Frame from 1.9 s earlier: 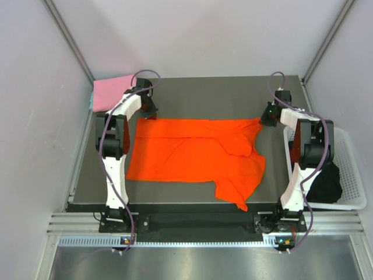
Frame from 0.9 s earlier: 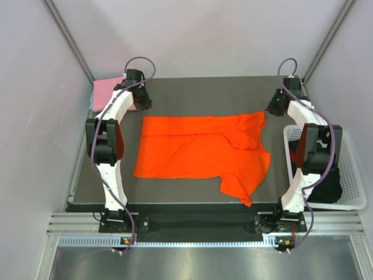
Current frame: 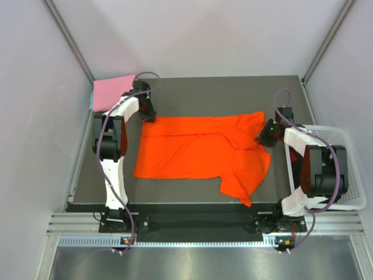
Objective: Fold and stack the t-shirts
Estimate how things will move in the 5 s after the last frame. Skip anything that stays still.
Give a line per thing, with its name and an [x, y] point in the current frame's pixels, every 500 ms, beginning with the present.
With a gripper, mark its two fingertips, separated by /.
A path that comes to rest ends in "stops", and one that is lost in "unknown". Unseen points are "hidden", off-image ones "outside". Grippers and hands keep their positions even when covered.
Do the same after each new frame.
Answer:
orange t-shirt: [207, 151] [207, 151] [207, 151] [207, 152] [207, 152] [207, 152] [207, 152] [207, 152] [207, 151] [206, 148] [205, 143]
robot's left gripper: [153, 122]/[154, 121] [151, 122]/[153, 121] [149, 121]/[151, 121] [139, 133]/[145, 129] [141, 168]/[148, 162] [135, 176]/[141, 169] [134, 176]/[139, 168] [132, 175]/[137, 168] [135, 177]/[138, 172] [138, 165]/[138, 165] [138, 145]/[138, 145]
robot's right gripper: [255, 140]/[259, 142] [255, 144]/[255, 144] [255, 152]/[255, 152] [255, 152]/[258, 154] [249, 183]/[254, 186] [247, 193]/[253, 196] [244, 200]/[251, 202] [246, 202]/[246, 202] [248, 194]/[248, 194] [252, 181]/[252, 181] [260, 156]/[260, 156]

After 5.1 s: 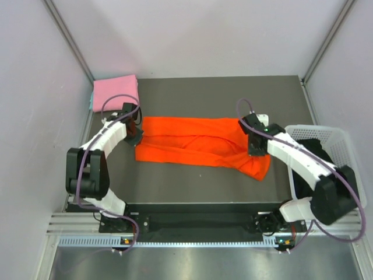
orange t-shirt: [205, 143] [204, 140] [203, 138] [202, 138] [202, 138] [202, 138] [200, 138] [197, 138] [194, 138] stops
robot's left gripper: [139, 143]/[139, 143] [142, 137]/[142, 137] [141, 135]/[141, 135] [141, 133]/[142, 132] [138, 127]/[141, 124] [142, 150]/[148, 147] [139, 154]/[142, 153] [129, 151]/[129, 151] [126, 149]/[126, 149] stops
robot's right gripper: [258, 154]/[258, 154] [258, 136]/[258, 136] [255, 132]/[255, 132] [255, 128]/[255, 128] [250, 122]/[255, 120] [247, 148]/[255, 150] [250, 163]/[258, 165] [250, 164]/[258, 166] [243, 165]/[251, 165] [255, 164]/[255, 164] [258, 160]/[259, 160]

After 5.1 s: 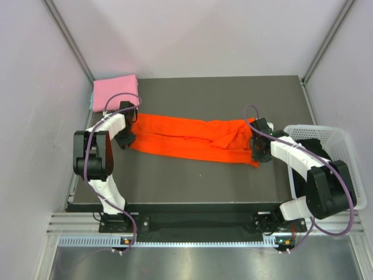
robot's left gripper: [123, 149]/[128, 146] [126, 135]/[141, 127] [149, 139]/[162, 133] stops
robot's right gripper: [257, 160]/[260, 160] [248, 143]/[256, 146] [225, 142]/[232, 146] [224, 142]/[228, 145] [222, 137]/[222, 137] [218, 134]/[221, 136] [219, 139]/[224, 142] [217, 139]/[222, 142] [216, 139]/[222, 143] [218, 138]/[223, 142] [214, 137]/[220, 141]

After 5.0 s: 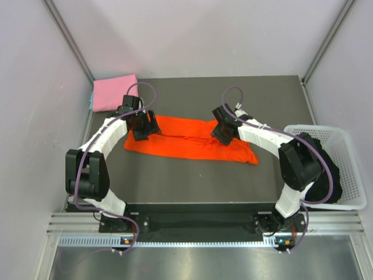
robot's left gripper: [149, 138]/[161, 133] [149, 138]/[161, 133] [149, 138]/[161, 133] [149, 138]/[161, 133] [149, 139]/[161, 134] [149, 139]/[161, 134] [149, 140]/[161, 135] [150, 141]/[162, 136] [183, 128]/[191, 126] [201, 134]/[210, 133] [208, 131]/[212, 130]
robot's right gripper: [214, 137]/[220, 141] [215, 138]/[220, 142] [215, 138]/[221, 143] [216, 140]/[222, 144] [219, 136]/[219, 136] [214, 132]/[214, 132] [211, 134]/[211, 134] [204, 132]/[208, 132] [221, 117]/[226, 118] [233, 124]/[239, 126] [235, 126]/[235, 126]

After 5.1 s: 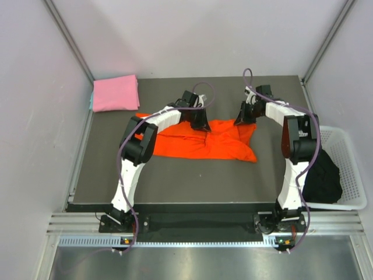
orange t-shirt: [192, 138] [192, 138] [192, 137] [192, 137] [192, 137] [193, 138] [193, 138] [193, 138] [193, 138] [198, 131] [207, 123]
robot's left gripper: [210, 131]/[210, 131] [210, 131]/[210, 131] [206, 129]/[206, 129] [202, 130]/[205, 129] [188, 125]/[195, 124] [169, 147]/[175, 145] [159, 146]/[166, 143] [149, 138]/[155, 135] [150, 136]/[156, 132] [148, 126]/[155, 122] [146, 137]/[153, 133]
robot's right gripper: [235, 124]/[235, 124] [234, 120]/[234, 120] [233, 118]/[233, 118] [233, 118]/[239, 119] [242, 132]/[249, 134] [250, 159]/[256, 161] [247, 141]/[255, 143] [252, 128]/[258, 130] [252, 125]/[253, 125] [250, 105]/[250, 105] [251, 90]/[255, 92]

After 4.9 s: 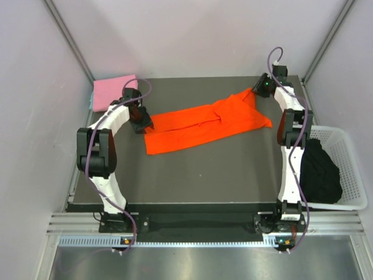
orange t-shirt: [207, 123] [207, 123] [207, 123] [207, 123] [207, 123] [207, 123] [207, 123] [209, 122] [213, 120] [216, 118] [216, 118]
robot's left gripper: [146, 132]/[153, 129] [146, 154]/[152, 150] [150, 159]/[150, 159] [149, 169]/[154, 166] [149, 155]/[156, 150] [151, 153]/[152, 152] [151, 153]/[151, 153] [158, 160]/[161, 158] [159, 138]/[166, 134] [153, 135]/[162, 132] [159, 135]/[159, 135]
robot's right gripper: [251, 91]/[254, 93] [255, 81]/[263, 86] [252, 104]/[261, 109] [244, 126]/[252, 133] [252, 125]/[258, 132] [258, 125]/[264, 132] [263, 121]/[267, 126] [268, 114]/[268, 114] [272, 100]/[273, 100] [271, 91]/[279, 98] [266, 97]/[274, 104]

